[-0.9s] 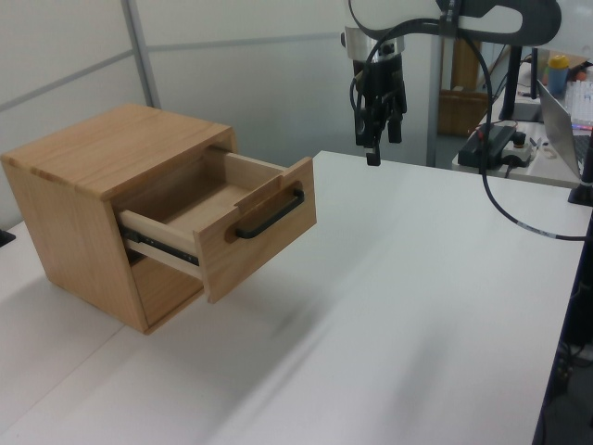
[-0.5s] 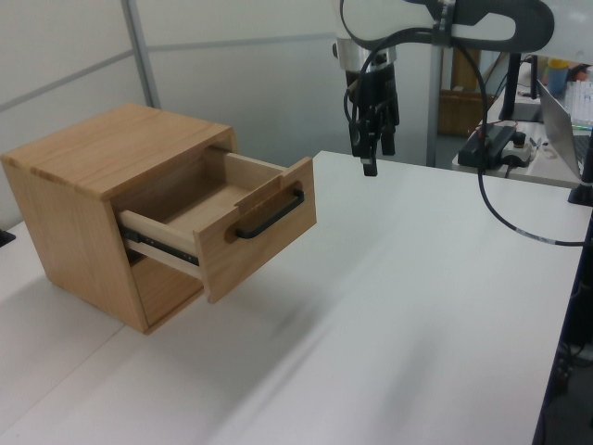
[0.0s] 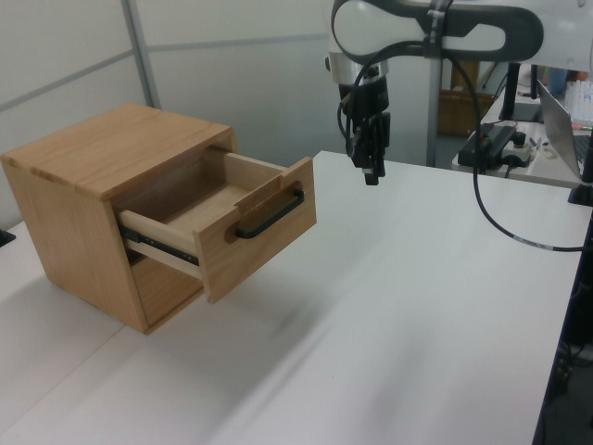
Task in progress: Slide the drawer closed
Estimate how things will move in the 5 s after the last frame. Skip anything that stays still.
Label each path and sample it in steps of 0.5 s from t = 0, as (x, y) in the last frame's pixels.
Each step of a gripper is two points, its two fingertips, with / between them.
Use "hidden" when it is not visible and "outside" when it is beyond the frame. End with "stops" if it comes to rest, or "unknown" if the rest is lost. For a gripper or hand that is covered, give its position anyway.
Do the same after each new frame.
wooden drawer with black handle: (221, 215) (221, 215) (216, 213) (203, 209) (182, 201) (164, 194) (153, 190) stops
gripper: (380, 175)/(373, 184) (343, 207)/(343, 207) (314, 219)/(314, 219) (289, 213)/(289, 214) (260, 212)/(260, 213) (234, 192)/(234, 192) (221, 185)/(220, 186) (217, 184)/(217, 184) (244, 190)/(244, 190) (291, 204)/(286, 208) (341, 176)/(319, 191)

